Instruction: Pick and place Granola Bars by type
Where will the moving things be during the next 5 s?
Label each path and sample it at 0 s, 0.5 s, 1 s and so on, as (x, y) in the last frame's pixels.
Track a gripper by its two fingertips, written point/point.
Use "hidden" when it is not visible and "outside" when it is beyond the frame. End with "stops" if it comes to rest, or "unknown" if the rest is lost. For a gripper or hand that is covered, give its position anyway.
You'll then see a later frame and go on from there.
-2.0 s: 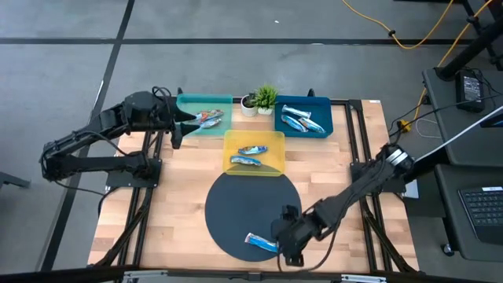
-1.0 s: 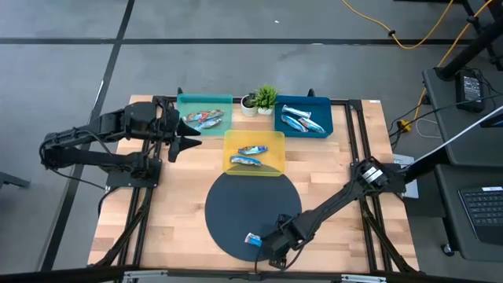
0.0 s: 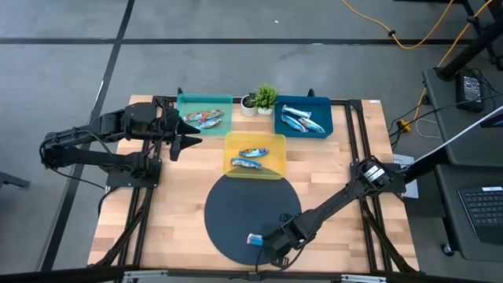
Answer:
blue-wrapped granola bar: (263, 242) (267, 214) (260, 180) (257, 166) (255, 150) (255, 141) (253, 136) (252, 135) (252, 136) (247, 136) (233, 135)
robot's left gripper: (201, 133)/(202, 140) (201, 133)/(202, 141) (205, 137)/(205, 146) (216, 135)/(215, 146) (232, 127)/(234, 139) (241, 128)/(244, 140) (247, 129)/(249, 140) (248, 129)/(251, 139) (249, 135)/(250, 137) (249, 137)/(250, 138) (239, 141)/(239, 141)
robot's right gripper: (276, 246)/(277, 244) (281, 223)/(282, 221) (274, 192)/(275, 190) (271, 175)/(272, 173) (268, 155)/(269, 154) (266, 145)/(266, 143) (263, 139)/(263, 137) (263, 139)/(263, 137) (263, 140)/(263, 138) (264, 148)/(264, 137) (294, 125)/(298, 112)

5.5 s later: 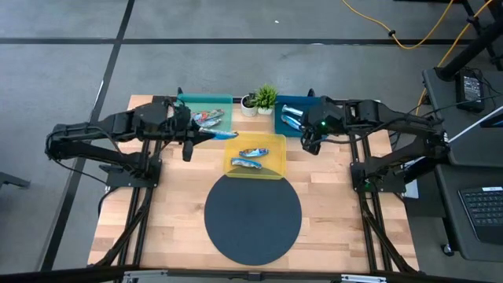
blue-wrapped granola bar: (220, 134) (206, 118) (192, 101) (191, 101) (191, 102) (191, 102) (192, 102) (192, 104) (193, 107) stops
robot's left gripper: (215, 135)/(215, 135) (200, 118)/(200, 118) (192, 103)/(192, 103) (179, 96)/(179, 97) (183, 100)/(184, 101) (191, 106)/(191, 106) (198, 111)/(199, 111) (200, 112)/(201, 114) (197, 112)/(200, 117) (203, 108)/(207, 114) (230, 109)/(233, 114)

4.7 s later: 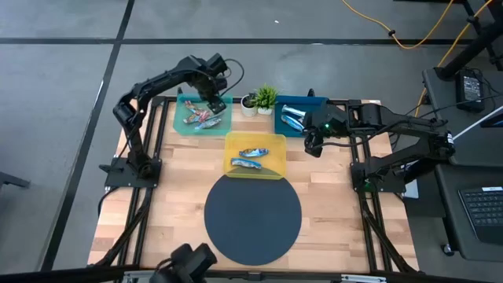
robot's left gripper: (212, 104)/(216, 109) (245, 118)/(247, 124) (269, 146)/(266, 154) (258, 147)/(255, 155) (202, 136)/(201, 143) (197, 142)/(198, 147) (200, 153)/(200, 157) (200, 161)/(200, 162) stops
robot's right gripper: (302, 134)/(306, 123) (302, 134)/(306, 123) (310, 134)/(314, 122) (324, 135)/(328, 124) (323, 132)/(327, 120) (323, 132)/(327, 120) (323, 133)/(328, 121) (321, 133)/(325, 121) (316, 148)/(316, 147) (343, 145)/(343, 145) (325, 159)/(325, 159)

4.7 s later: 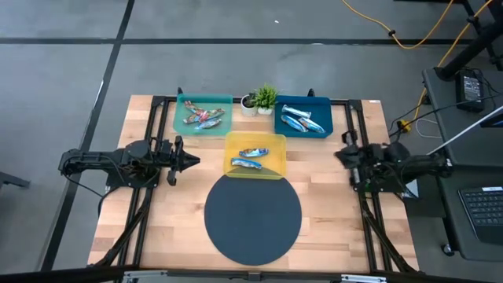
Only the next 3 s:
robot's right gripper: (338, 152)/(338, 152) (321, 164)/(321, 164) (316, 168)/(316, 168) stops

